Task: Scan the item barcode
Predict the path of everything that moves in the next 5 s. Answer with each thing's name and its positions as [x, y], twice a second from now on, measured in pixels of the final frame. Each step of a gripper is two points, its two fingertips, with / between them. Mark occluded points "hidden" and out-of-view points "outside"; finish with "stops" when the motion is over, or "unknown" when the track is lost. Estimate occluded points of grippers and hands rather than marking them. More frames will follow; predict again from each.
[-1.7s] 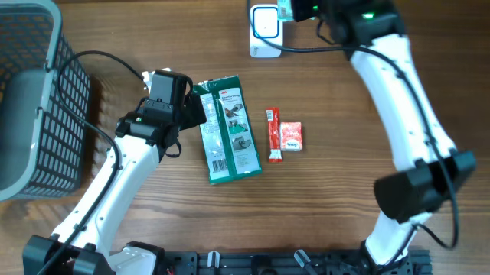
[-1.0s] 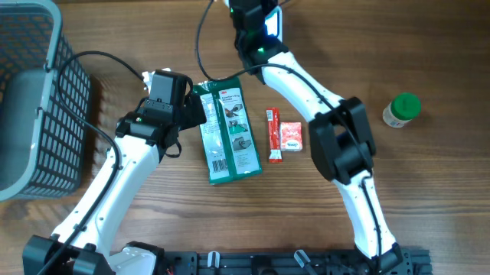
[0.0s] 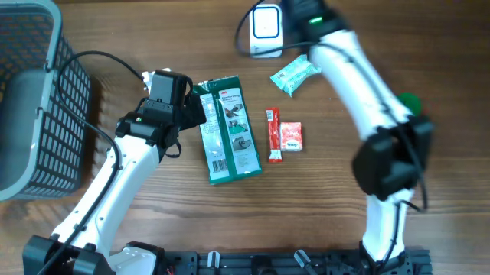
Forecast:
teal wipes packet: [295, 75] [295, 75] [295, 75] [293, 74] [302, 69] [300, 41] [289, 17] [283, 10] [280, 13] [278, 16] [276, 16]
robot's right gripper: [308, 22]/[321, 14] [305, 63]/[326, 74] [296, 61]/[316, 74] [298, 58]/[318, 69] [307, 62]/[309, 63] [318, 26]/[320, 25] outside [270, 1]/outside [266, 4]/[268, 2] [267, 11]/[269, 9] [271, 13]/[273, 11]

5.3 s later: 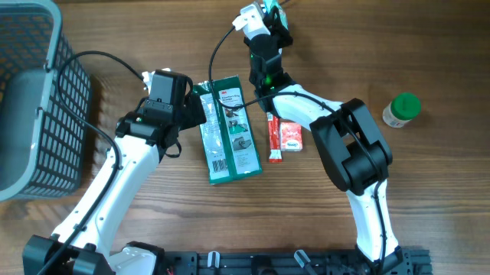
teal wipes packet: [275, 15] [304, 57] [333, 99] [361, 141] stops
small red tissue pack: [291, 136] [291, 136] [291, 136] [291, 136] [291, 136] [291, 136] [291, 136] [291, 136] [292, 135] [298, 133] [305, 131]
robot's right gripper: [271, 10]/[274, 9] [319, 24]/[322, 22] [352, 114]/[361, 112] [331, 107]/[355, 106] [327, 141]/[354, 146] [314, 110]/[341, 117] [271, 133]/[298, 131] [292, 132]/[311, 132] [295, 138]/[310, 138] [316, 117]/[334, 116] [307, 142]/[308, 142]

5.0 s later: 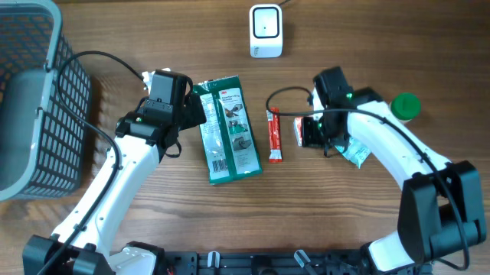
small red tissue pack: [305, 131] [304, 123] [301, 115] [301, 113] [302, 113] [302, 113] [302, 112] [303, 108] stops
robot's right gripper: [307, 142]/[308, 142] [319, 116]/[320, 116] [301, 108]/[311, 111] [306, 116]/[310, 124] [315, 118]/[317, 129] [310, 129]/[310, 129] [309, 133]/[309, 134] [327, 103]/[327, 104] [312, 109]/[315, 114] [302, 116]/[306, 124] [301, 109]/[304, 117]

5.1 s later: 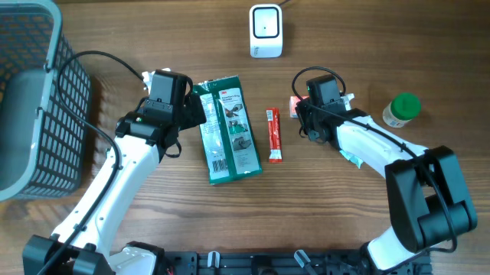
small red tissue pack: [302, 107] [304, 105] [316, 92] [311, 105] [314, 126] [317, 157] [318, 129] [304, 47] [303, 21] [261, 5] hidden
robot's right gripper: [301, 109]/[304, 118] [305, 112]/[305, 114] [323, 96]/[324, 96] [319, 108]/[319, 108] [326, 133]/[326, 132] [328, 156]/[328, 155] [329, 144]/[329, 144] [310, 42]/[310, 42] [313, 21]/[313, 22] [267, 8]/[268, 7] [273, 13]/[273, 12]

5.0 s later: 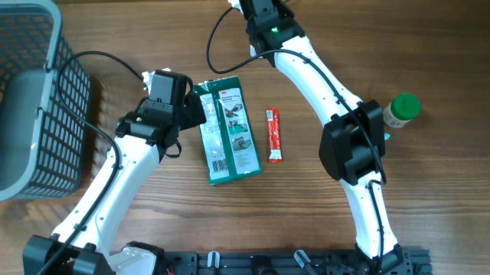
small red tissue pack: hidden hidden [333, 79] [329, 122] [332, 122] hidden [332, 122] [332, 122] [332, 122] [332, 122] hidden
red stick sachet: [274, 135] [274, 135] [274, 135] [274, 135] [274, 135] [274, 135] [274, 135] [274, 136] [275, 134] [274, 126] [272, 102]
robot's right gripper: [273, 13]/[273, 12] [276, 26]/[277, 26] [339, 78]/[340, 78] [320, 119]/[350, 118] [290, 102]/[308, 100] [275, 143]/[286, 143] [274, 145]/[283, 145] [271, 148]/[280, 149] [279, 151]/[280, 151] [283, 140]/[283, 140] [286, 134]/[286, 133]

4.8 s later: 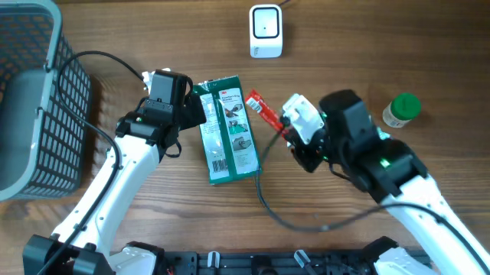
red stick sachet: [270, 117] [274, 79] [279, 31] [283, 22] [293, 34] [316, 79] [330, 100] [338, 111] stops
green 3M gloves package: [227, 129] [227, 129] [227, 129] [227, 129] [227, 129] [227, 129] [227, 129] [227, 129] [227, 129] [227, 129] [246, 135]
robot's right gripper: [286, 135]/[287, 135] [296, 94]/[296, 93] [298, 22]/[299, 21] [299, 31]/[299, 30] [302, 34]/[302, 34] [327, 96]/[328, 95] [328, 123]/[345, 123] [320, 102]/[357, 103] [253, 126]/[278, 121] [215, 148]/[244, 143] [237, 142]/[269, 147]

